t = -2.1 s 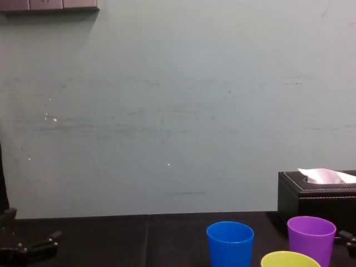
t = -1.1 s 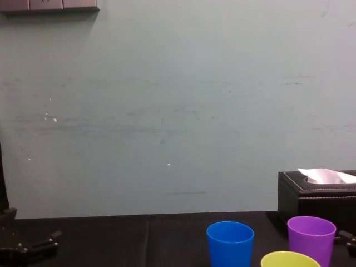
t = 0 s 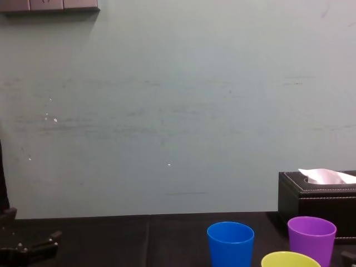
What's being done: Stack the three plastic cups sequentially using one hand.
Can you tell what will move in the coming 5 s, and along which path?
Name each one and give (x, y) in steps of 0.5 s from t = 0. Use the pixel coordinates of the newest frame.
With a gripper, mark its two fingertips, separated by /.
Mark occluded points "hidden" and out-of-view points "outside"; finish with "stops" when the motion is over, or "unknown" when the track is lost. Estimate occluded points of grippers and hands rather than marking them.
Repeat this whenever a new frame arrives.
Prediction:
purple plastic cup: (310, 246) (310, 246) (310, 246) (310, 246) (310, 246) (310, 246) (310, 246) (310, 246) (311, 246) (311, 234) (301, 185)
right gripper: (344, 257)/(355, 238) (327, 260)/(355, 241) (314, 259)/(355, 239) (304, 255)/(345, 236) (296, 253)/(338, 235) (295, 254)/(335, 236) (292, 251)/(328, 234) (289, 246)/(319, 232) (290, 244)/(317, 231) (291, 232)/(317, 220) (281, 180)/(306, 172)

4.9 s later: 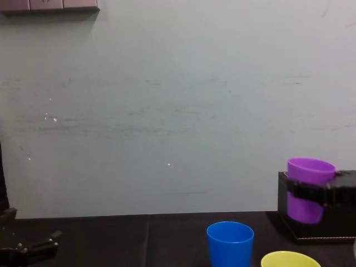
purple plastic cup: (309, 190) (270, 166) (240, 172) (236, 186) (236, 192) (231, 197) (230, 204) (229, 209) (230, 245) stops
right gripper: (289, 185)/(314, 176) (250, 159)/(275, 153) (220, 167)/(244, 157) (217, 182)/(241, 171) (216, 187)/(240, 176) (212, 193)/(236, 181) (211, 200)/(234, 188) (210, 206)/(233, 192) (207, 207)/(242, 189) (207, 204)/(244, 186) (230, 192)/(267, 175)

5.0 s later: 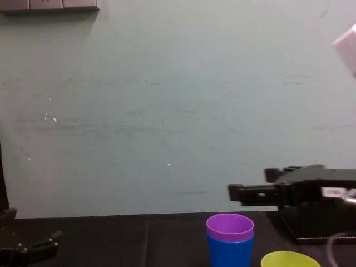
right gripper: (230, 192)/(267, 175) (298, 233)/(334, 209) outside outside outside outside outside outside outside outside outside

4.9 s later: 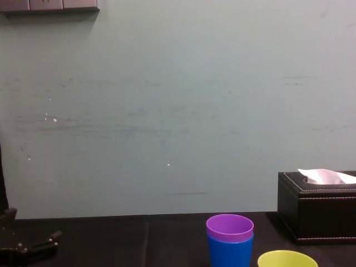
yellow-green plastic cup: (286, 266) (286, 266) (288, 266) (294, 252) (275, 208) (252, 168) (237, 169) (231, 177) (230, 182) (229, 188) (228, 192)
right gripper: outside outside outside (265, 256)/(296, 241) (244, 211)/(275, 199) (221, 166)/(250, 158) (209, 167)/(237, 159) (204, 176)/(231, 167) (203, 182)/(230, 172) (203, 187)/(230, 178) (202, 192)/(229, 182)

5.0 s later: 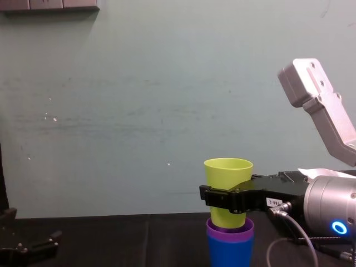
yellow-green plastic cup: (228, 192) (229, 196) (229, 199) (229, 202) (229, 206) (229, 211) (229, 211) (229, 211) (229, 236) stops
right gripper: (202, 192)/(229, 182) (203, 195)/(230, 186) (203, 198)/(230, 189) (203, 202)/(230, 192) (203, 206)/(230, 196) (204, 211)/(231, 201) (204, 211)/(231, 201) (204, 211)/(231, 200) (200, 212)/(240, 198) (201, 211)/(242, 196) (210, 200)/(252, 186)

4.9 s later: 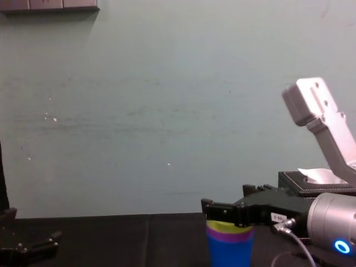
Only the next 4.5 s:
right gripper: (204, 205)/(245, 191) (235, 180)/(281, 169) (260, 208)/(307, 196) (285, 236)/(333, 223) (295, 247)/(343, 233) stops

